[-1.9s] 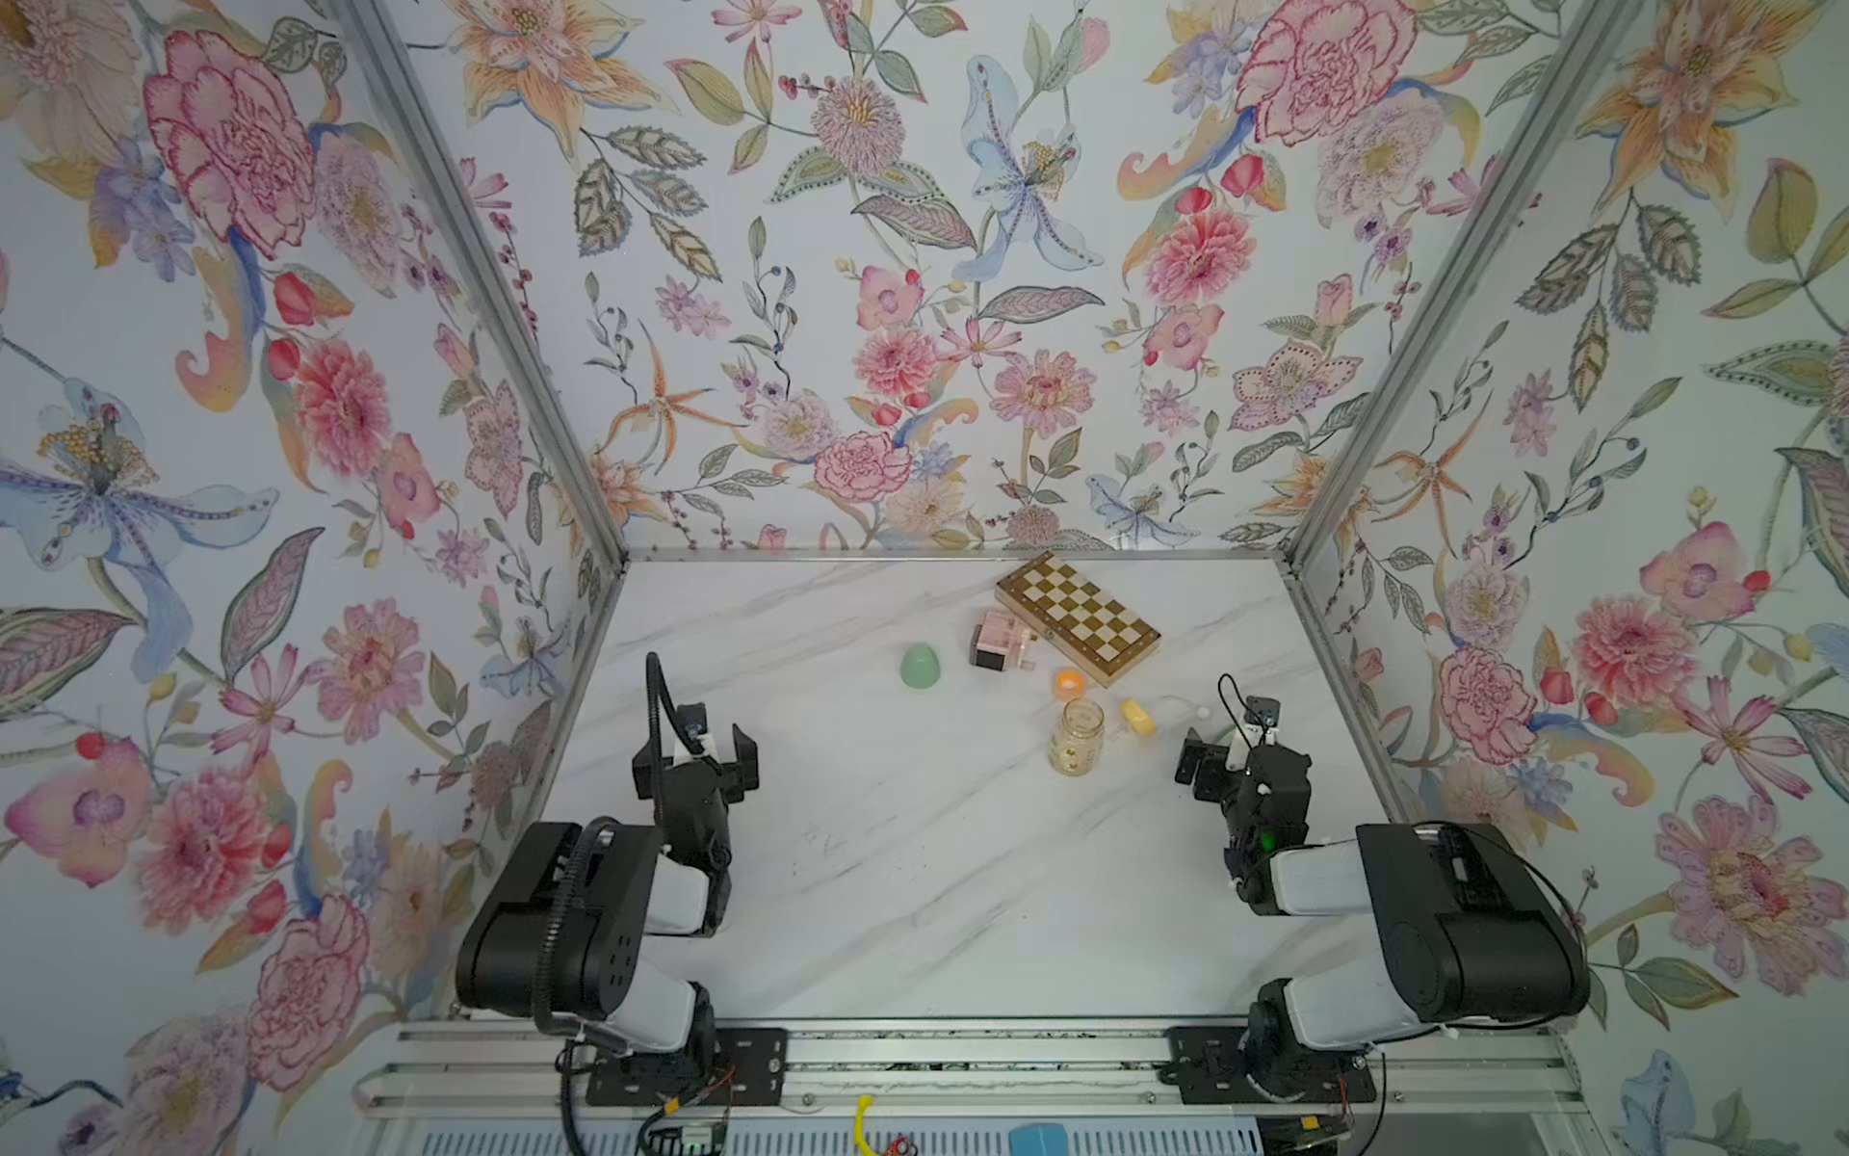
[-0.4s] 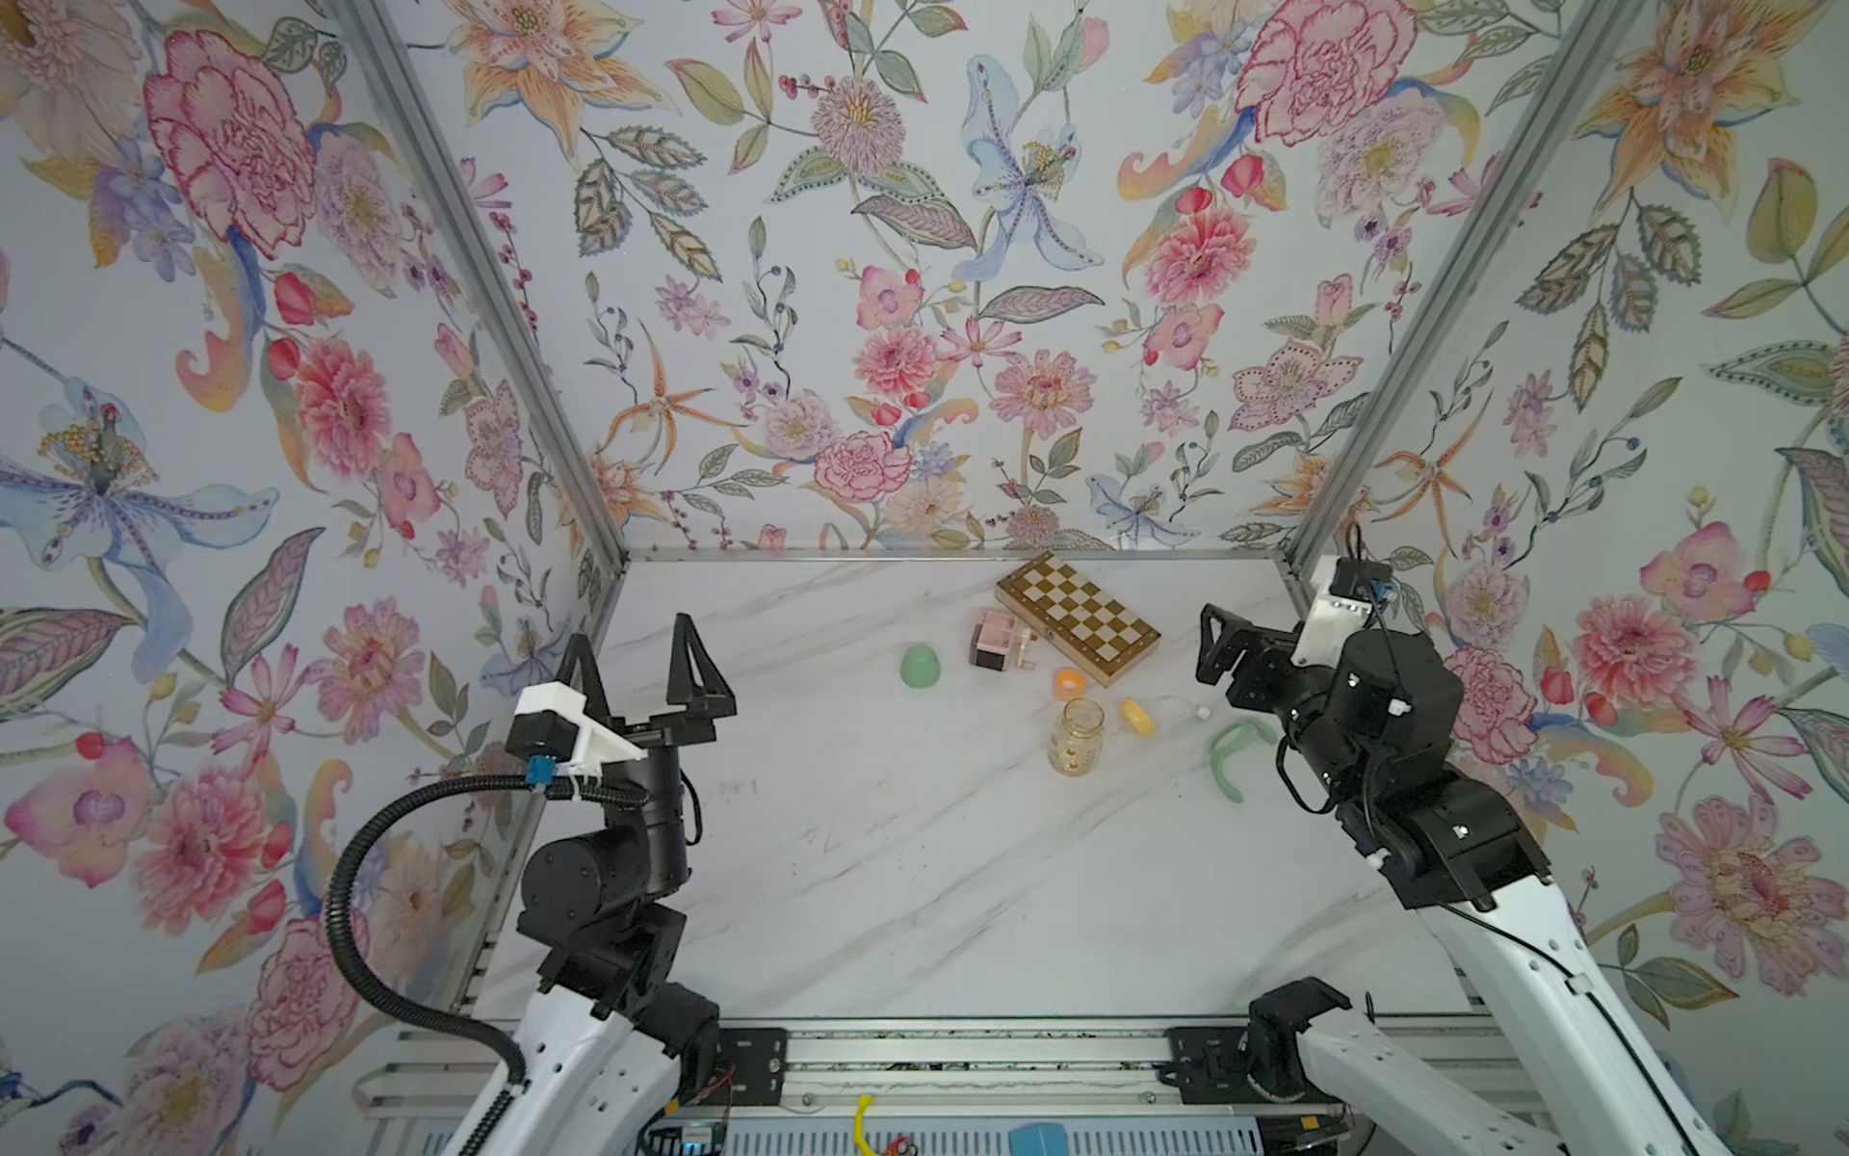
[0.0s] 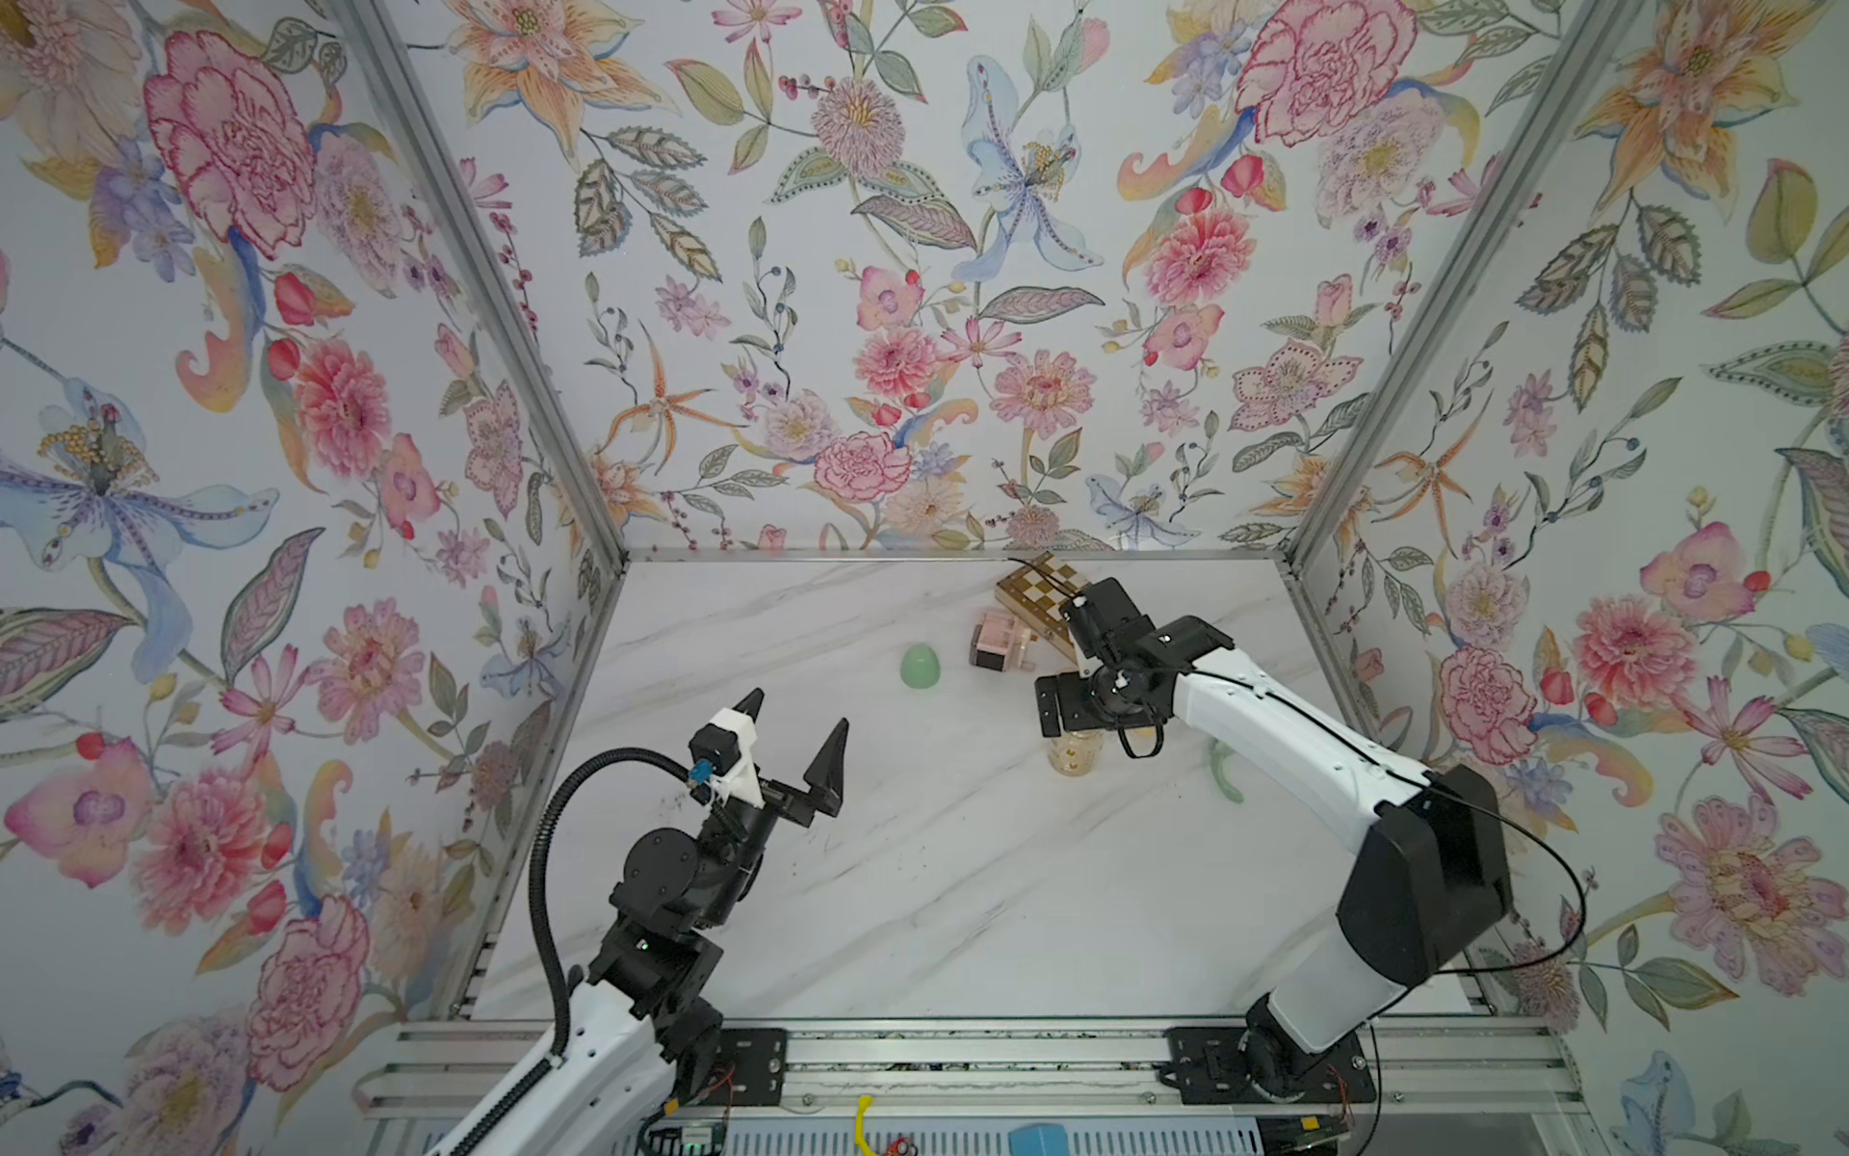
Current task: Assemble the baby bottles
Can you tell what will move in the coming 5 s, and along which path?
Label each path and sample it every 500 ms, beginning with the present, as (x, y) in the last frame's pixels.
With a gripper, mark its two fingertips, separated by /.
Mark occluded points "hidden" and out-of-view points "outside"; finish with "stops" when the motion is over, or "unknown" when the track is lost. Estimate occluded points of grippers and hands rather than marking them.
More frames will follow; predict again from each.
clear baby bottle: (1075, 737) (1075, 737) (1072, 737) (1040, 734) (997, 772) (976, 786) (974, 784) (969, 767) (949, 754) (923, 765) (903, 773)
robot's left gripper: (768, 690)/(843, 717) (795, 720)/(869, 757) (811, 723)/(884, 765) (902, 732)/(961, 792) (946, 735)/(994, 810) (957, 737)/(1000, 813) (964, 745)/(997, 801) (959, 735)/(993, 792) (944, 719)/(981, 778) (914, 744)/(952, 804) (895, 741)/(937, 801)
robot's right gripper: (1047, 715)/(1120, 708) (1045, 720)/(1107, 718) (1050, 732)/(1091, 730) (1017, 729)/(1060, 721) (973, 766)/(1012, 751) (951, 776)/(987, 761) (945, 774)/(980, 759) (948, 761)/(1005, 738) (1263, 688)/(1321, 727) (1213, 738)/(1247, 762) (1197, 754)/(1228, 767)

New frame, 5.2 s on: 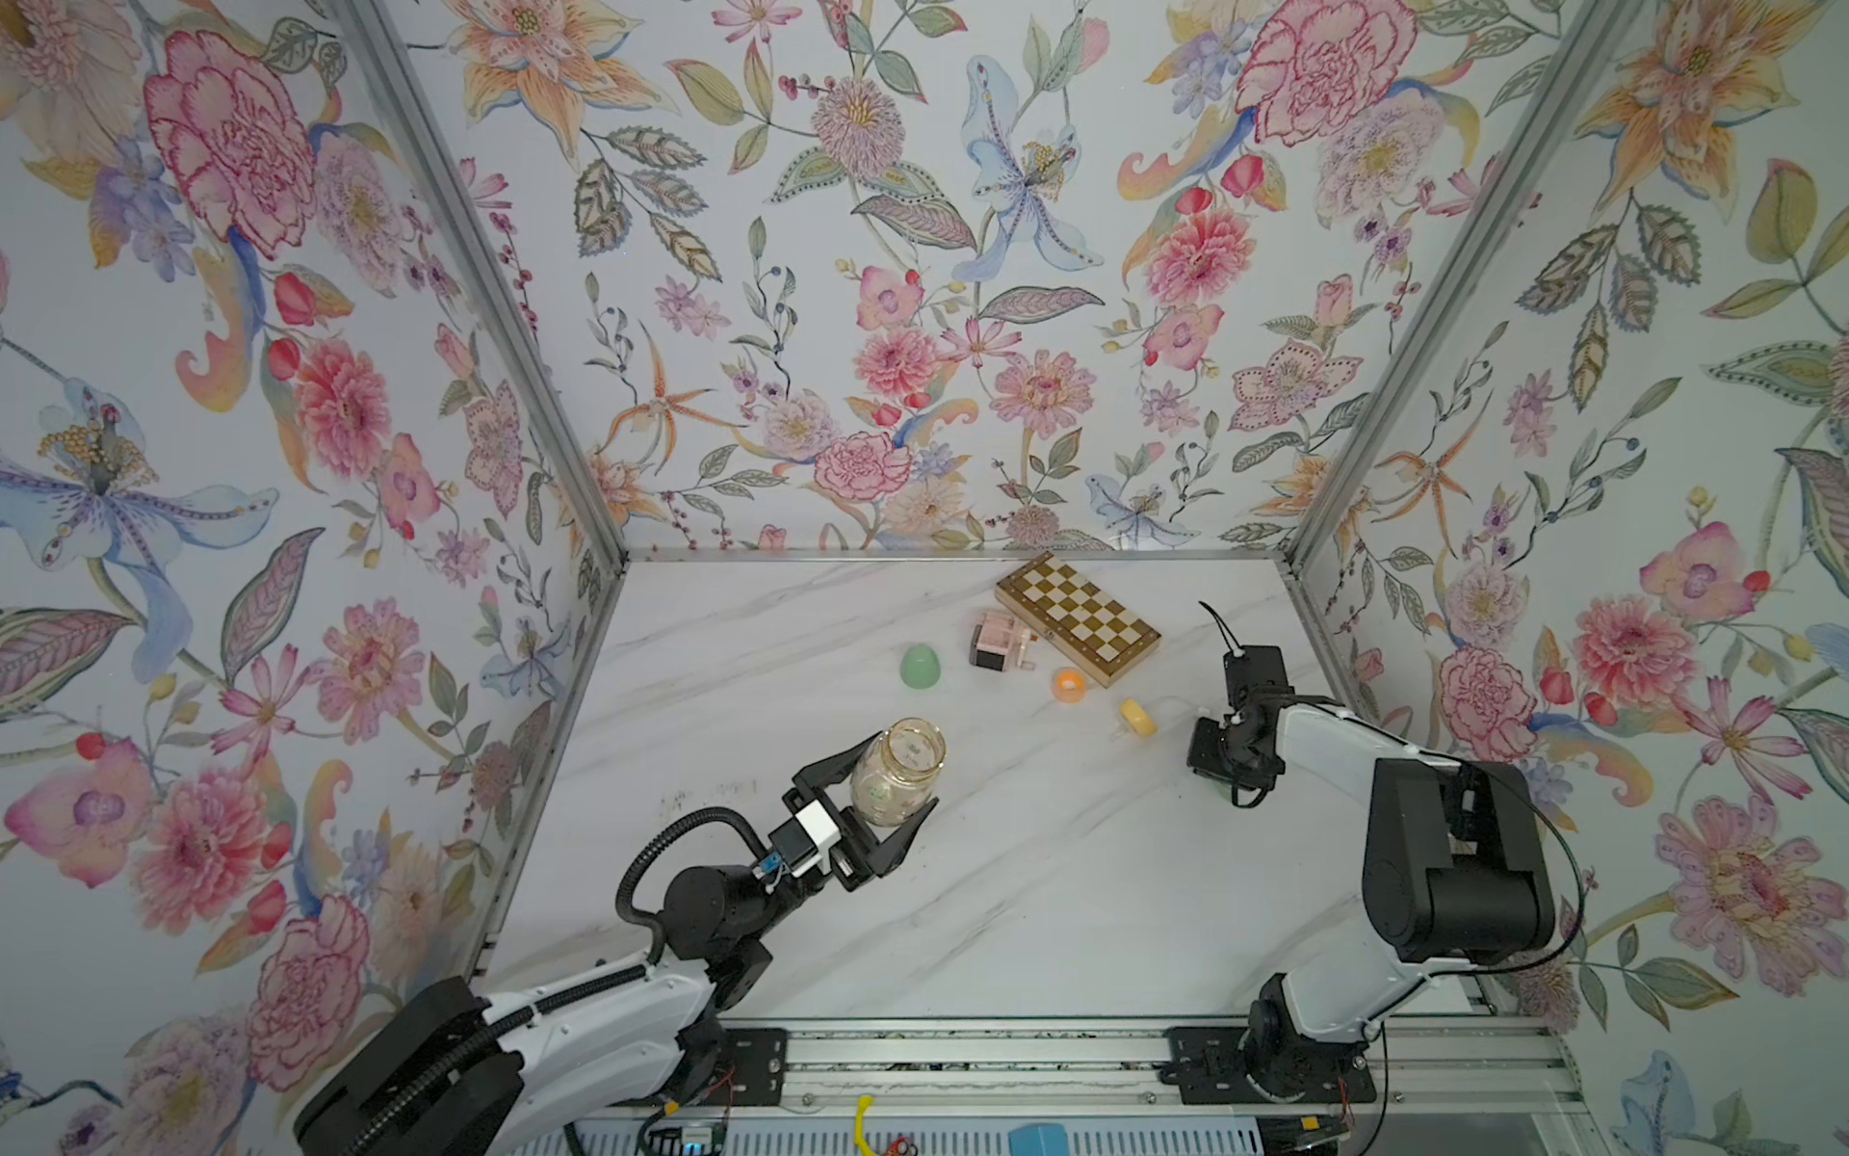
clear baby bottle: (898, 772) (890, 766) (896, 699) (898, 694) (894, 695) (893, 688) (895, 671) (888, 657) (881, 657) (885, 666) (871, 690)
green handle ring: (1239, 757) (1213, 740) (1034, 520) (922, 636) (910, 670) (902, 676) (898, 664) (886, 651) (876, 651) (882, 658) (873, 683)
robot's left gripper: (889, 739)/(932, 799) (877, 736)/(923, 794) (887, 673)/(931, 728) (896, 667)/(935, 720) (897, 669)/(936, 723) (891, 671)/(934, 725) (884, 638)/(932, 686) (875, 622)/(926, 667) (865, 630)/(918, 670) (866, 638)/(918, 678) (864, 652)/(912, 697)
robot's right gripper: (1200, 765)/(1222, 772) (1166, 744)/(1172, 745) (995, 567)/(992, 562) (902, 673)/(899, 670) (890, 698)/(887, 697) (893, 714)/(891, 714) (917, 701)/(904, 708) (932, 631)/(977, 632) (861, 688)/(936, 668) (903, 682)/(975, 653) (1124, 564)/(1197, 585)

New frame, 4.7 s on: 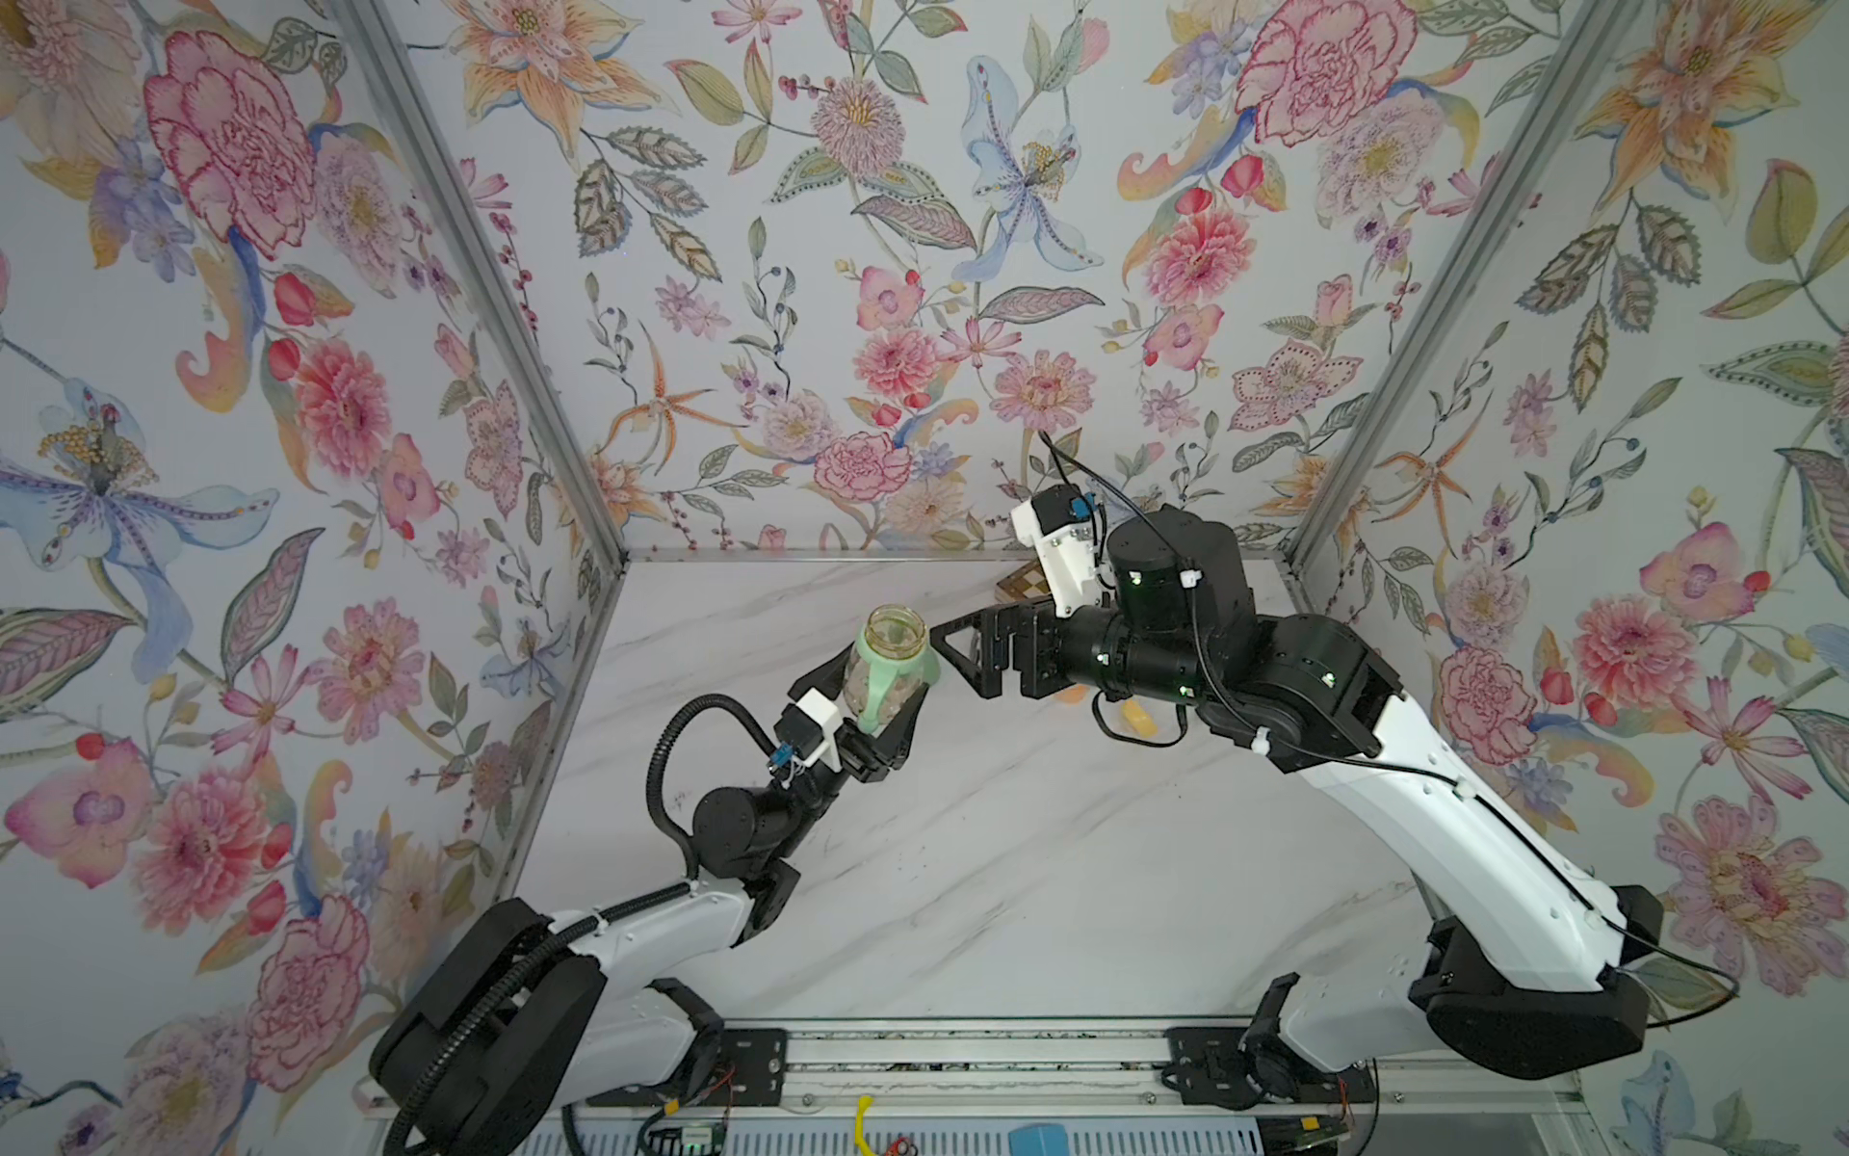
clear baby bottle: (887, 670) (861, 702) (812, 749) (812, 749) (841, 711) (883, 657) (918, 624) stops
green handle ring: (887, 662) (864, 696) (809, 743) (809, 743) (840, 705) (883, 650) (919, 615) stops
yellow nipple collar with straw: (1141, 717) (1141, 717) (1141, 717) (1144, 717) (1099, 612) (1024, 500) (923, 465) (875, 497) (869, 499) (870, 494) (872, 522)
robot's left gripper: (871, 640)/(922, 682) (853, 671)/(900, 721) (805, 713)/(854, 770) (801, 713)/(852, 770) (806, 709)/(856, 763) (865, 616)/(915, 663) (917, 593)/(965, 636) stops
robot's right gripper: (933, 636)/(1005, 617) (1152, 640)/(1222, 658) (1108, 717)/(1143, 712) (1127, 712)/(1136, 710) (1113, 671)/(1119, 671) (1034, 465)/(1035, 466) (901, 445)/(900, 447) (875, 472)/(874, 473) (865, 499)/(864, 500) (882, 455)/(881, 456) (866, 500)/(865, 500)

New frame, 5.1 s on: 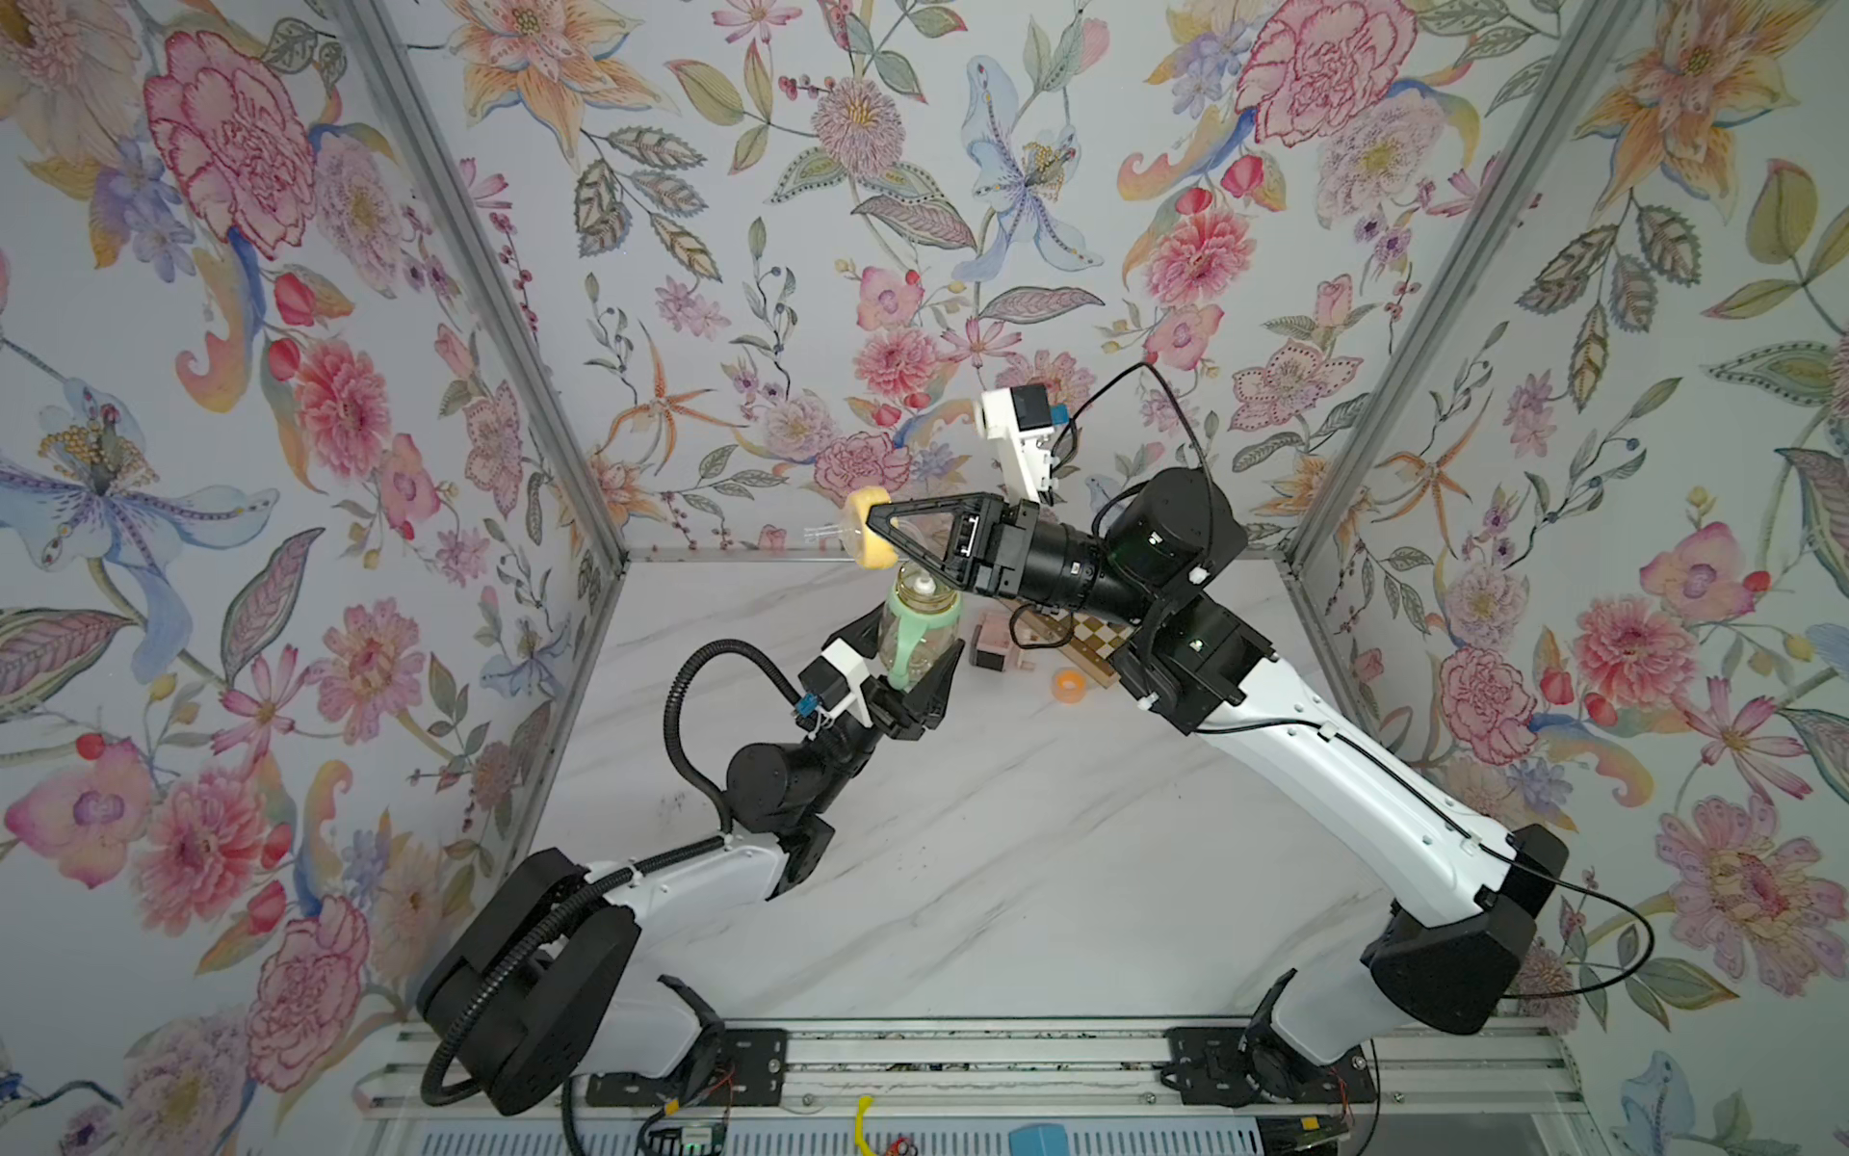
clear baby bottle: (919, 624) (918, 628) (916, 631) (913, 633) (909, 633) (904, 633) (904, 647) (904, 647) (906, 673) (907, 691) (909, 704)
green handle ring: (919, 618) (919, 621) (919, 623) (917, 626) (913, 628) (910, 630) (910, 644) (910, 644) (914, 666) (916, 684) (918, 696)
yellow nipple collar with straw: (873, 529) (894, 543) (916, 558) (929, 563) (935, 562) (942, 561) (948, 581) (948, 584) (942, 616) (937, 641) (940, 655)
robot's left gripper: (909, 597)/(959, 640) (904, 600)/(955, 643) (905, 604)/(955, 648) (897, 601)/(948, 645) (890, 601)/(942, 646) (884, 607)/(936, 653) (884, 622)/(934, 671) (885, 623)/(935, 672) (891, 640)/(938, 689) (893, 666)/(937, 714) (900, 673)/(943, 723)
robot's right gripper: (872, 514)/(871, 515) (892, 557)/(891, 558) (938, 553)/(937, 556) (943, 556)/(941, 562) (954, 605)/(953, 607) (1044, 579)/(1046, 581) (965, 567)/(985, 582) (947, 574)/(960, 584) (942, 589)/(953, 592) (924, 638)/(944, 631) (926, 658)/(948, 637)

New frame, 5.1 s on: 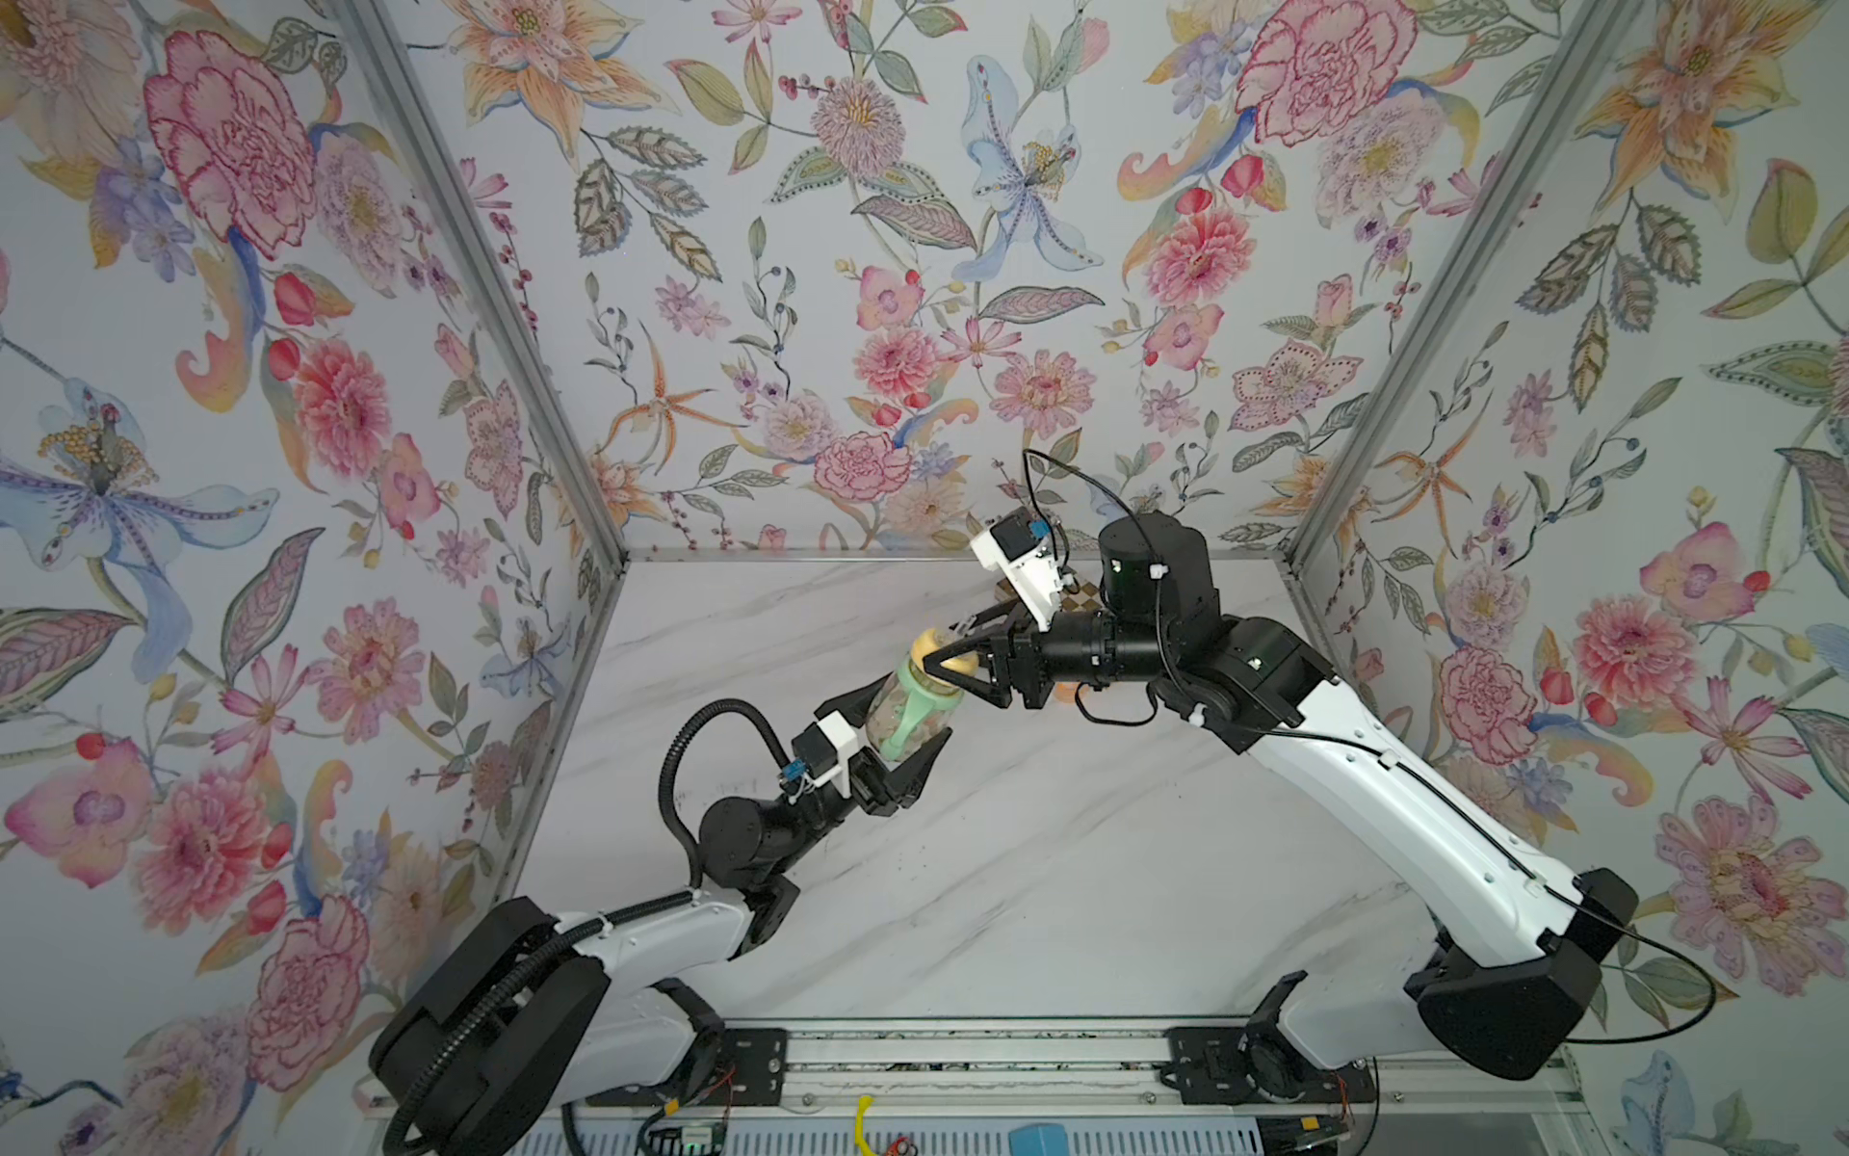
clear baby bottle: (910, 708) (927, 714) (935, 714) (933, 714) (934, 717) (939, 726) (944, 737) (937, 729) (924, 717) (925, 744) (936, 814)
green handle ring: (919, 699) (927, 708) (933, 711) (933, 711) (934, 714) (939, 721) (944, 734) (937, 726) (924, 712) (928, 741) (938, 811)
yellow nipple collar with straw: (942, 659) (951, 670) (959, 674) (956, 677) (954, 680) (960, 689) (967, 702) (956, 693) (938, 686) (942, 715) (962, 786)
robot's left gripper: (905, 676)/(946, 727) (927, 686)/(960, 737) (941, 688)/(969, 740) (941, 692)/(971, 745) (937, 690)/(967, 739) (943, 700)/(974, 752) (956, 710)/(983, 763) (944, 698)/(978, 746) (925, 673)/(967, 719) (922, 703)/(959, 757) (941, 788)/(965, 844)
robot's right gripper: (926, 666)/(948, 641) (932, 687)/(953, 652) (943, 693)/(964, 651) (941, 697)/(962, 657) (937, 697)/(958, 659) (945, 710)/(965, 671) (956, 728)/(971, 684) (945, 711)/(966, 675) (903, 699)/(966, 685) (1044, 640)/(1094, 628) (1008, 819)/(992, 725)

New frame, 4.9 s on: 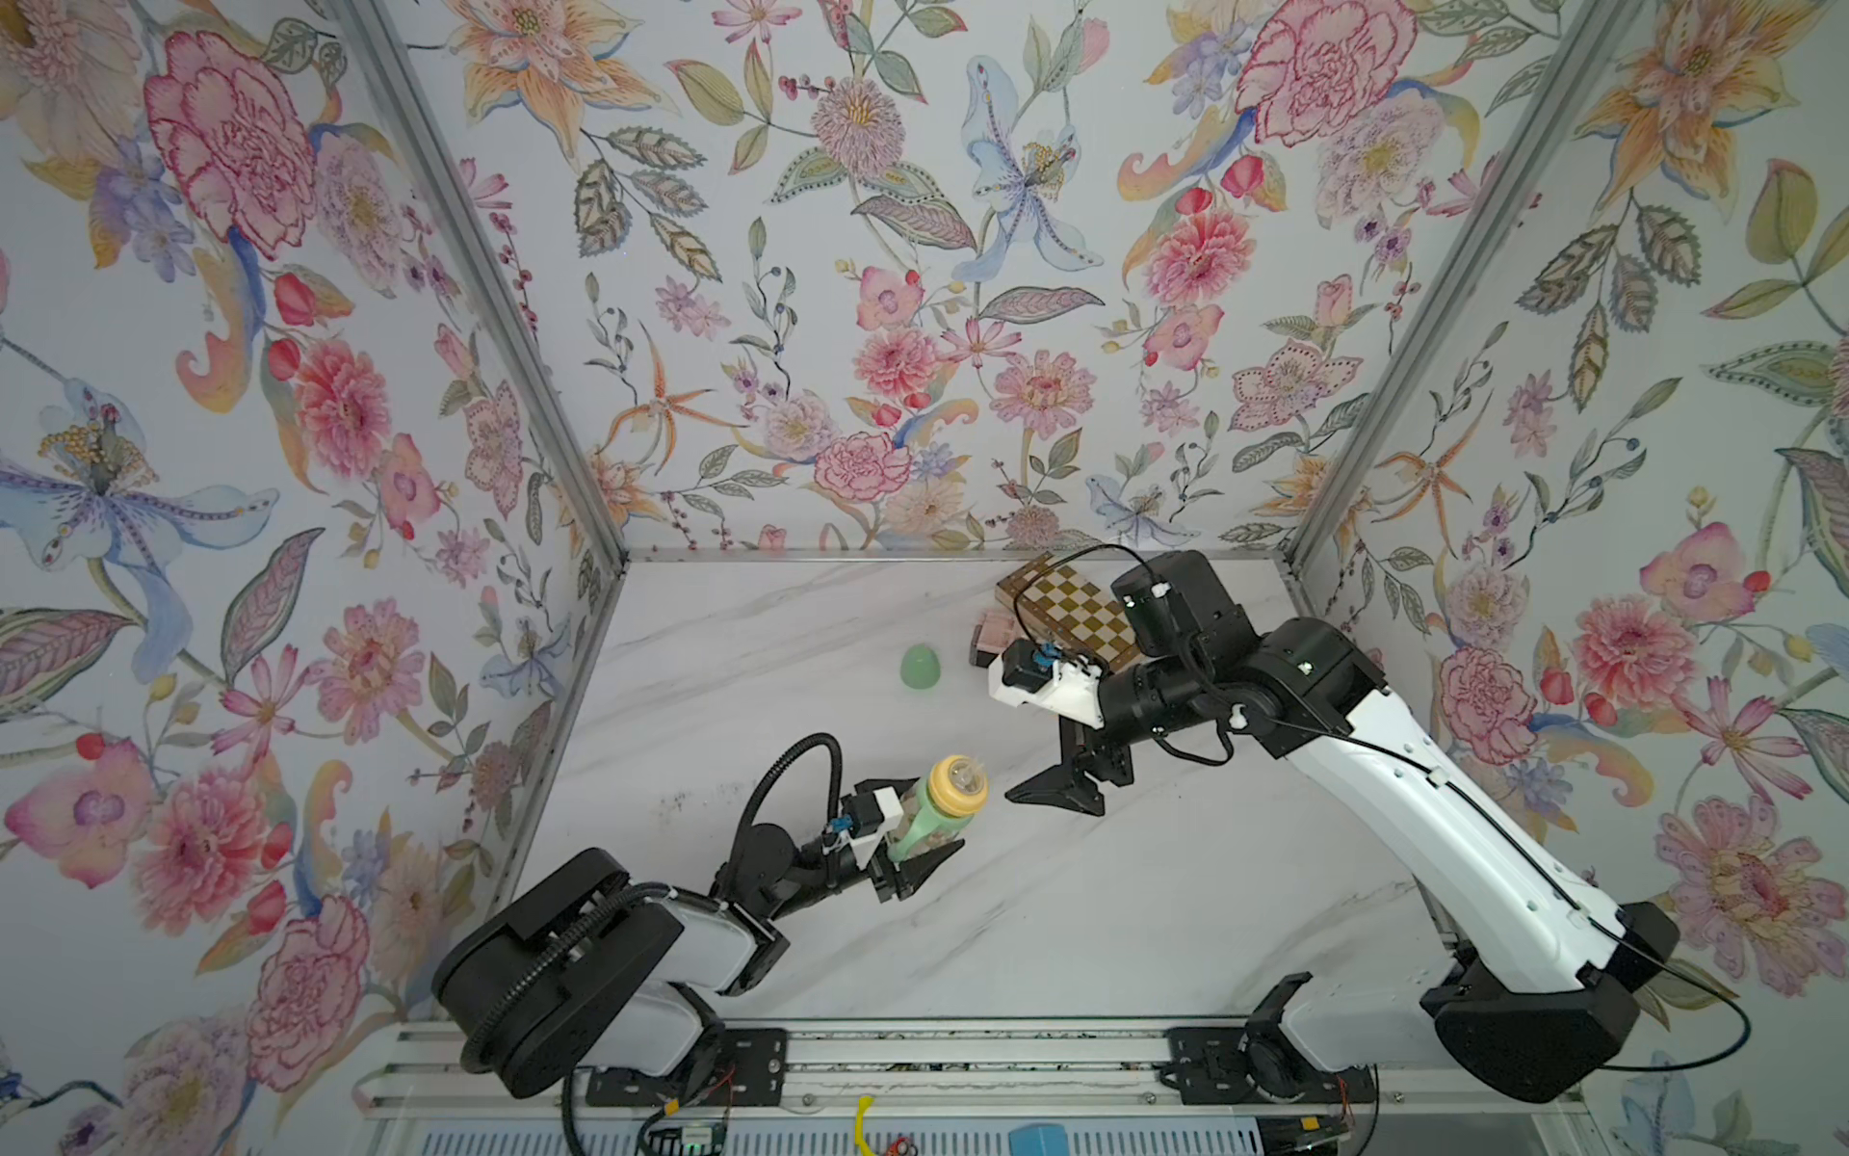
clear baby bottle: (933, 812) (942, 818) (940, 820) (939, 821) (918, 775) (932, 805) (936, 825) (936, 827) (912, 750) (911, 740) (928, 768)
green handle ring: (936, 809) (942, 815) (940, 817) (939, 818) (921, 772) (935, 804) (939, 823) (937, 826) (918, 744) (919, 734) (933, 764)
yellow nipple collar with straw: (959, 783) (968, 792) (966, 794) (962, 795) (939, 741) (956, 777) (965, 799) (963, 801) (933, 713) (934, 706) (954, 738)
robot's left gripper: (939, 784)/(964, 838) (946, 794)/(968, 851) (947, 796)/(968, 853) (944, 791)/(967, 847) (907, 740)/(947, 784) (933, 772)/(962, 828) (948, 794)/(968, 855) (949, 797)/(969, 858) (894, 690)/(945, 724) (908, 705)/(951, 754) (965, 773)/(982, 834)
robot's right gripper: (1011, 792)/(1011, 700) (986, 834)/(963, 759) (970, 830)/(953, 768) (963, 824)/(955, 772) (929, 688)/(989, 694) (1010, 803)/(1020, 715) (982, 836)/(956, 757) (975, 833)/(955, 778) (919, 697)/(954, 680) (1005, 627)/(1053, 613) (1016, 841)/(994, 744)

